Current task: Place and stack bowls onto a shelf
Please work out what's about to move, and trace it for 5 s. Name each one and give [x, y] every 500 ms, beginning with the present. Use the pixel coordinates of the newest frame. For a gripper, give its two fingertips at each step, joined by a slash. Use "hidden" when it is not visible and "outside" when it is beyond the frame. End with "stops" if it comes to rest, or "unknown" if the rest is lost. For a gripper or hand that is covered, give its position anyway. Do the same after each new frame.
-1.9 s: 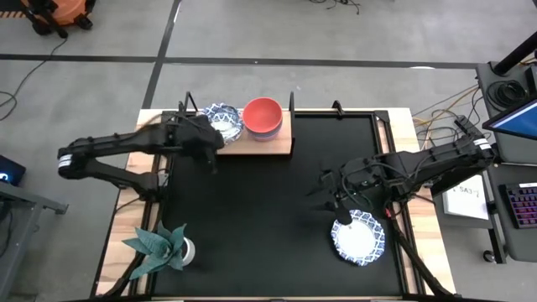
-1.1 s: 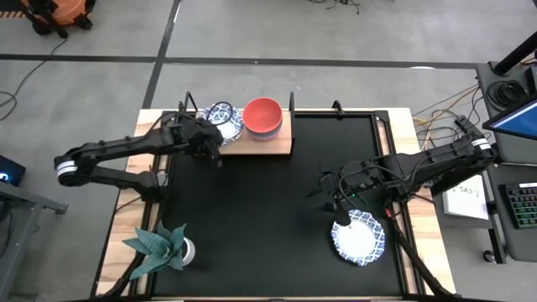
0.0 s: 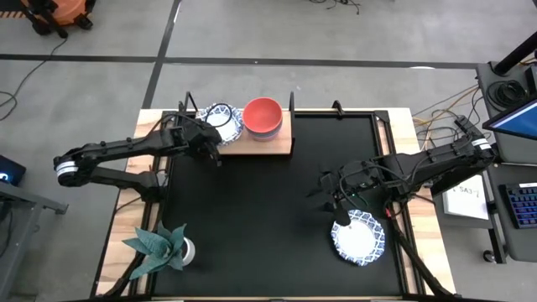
blue patterned plate: [357, 237] [357, 237] [357, 237] [357, 237] [357, 237] [357, 237] [354, 239] [328, 231] [280, 193] [245, 141] [227, 111]
left gripper: [208, 140]/[215, 131] [210, 142]/[216, 133] [223, 148]/[227, 144] [233, 167]/[234, 164] [235, 165]/[236, 163] [235, 165]/[236, 163] [235, 162]/[236, 159] [231, 152]/[232, 148] [223, 148]/[223, 145] [217, 153]/[217, 150] [206, 151]/[206, 148]
right gripper: [314, 209]/[306, 196] [312, 207]/[305, 196] [308, 195]/[305, 192] [329, 206]/[325, 198] [342, 214]/[333, 204] [341, 221]/[332, 214] [343, 222]/[339, 218] [325, 211]/[322, 208] [287, 171]/[284, 168] [257, 121]/[255, 117] [245, 98]/[243, 96]

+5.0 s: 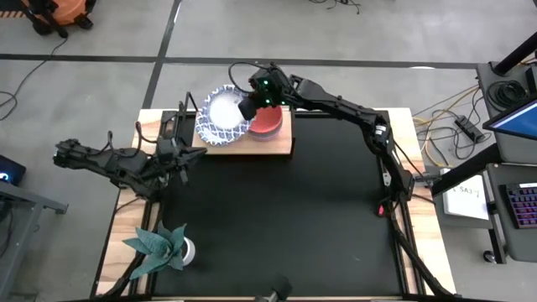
blue patterned plate: [227, 111] [218, 107] [216, 115] [216, 116] [219, 122] stops
left gripper: [206, 151]/[206, 148] [201, 149]/[201, 146] [201, 149]/[201, 146] [202, 149]/[202, 146] [202, 149]/[202, 147] [202, 152]/[202, 149] [201, 162]/[201, 159] [201, 171]/[201, 169] [202, 172]/[201, 169] [203, 166]/[203, 163] [205, 160]/[204, 158]
right gripper: [245, 98]/[243, 96] [237, 96]/[236, 94] [234, 104]/[233, 102] [233, 106]/[232, 102] [233, 118]/[230, 109] [244, 144]/[244, 137] [287, 156]/[287, 149] [330, 168]/[329, 162] [347, 174]/[346, 168] stops

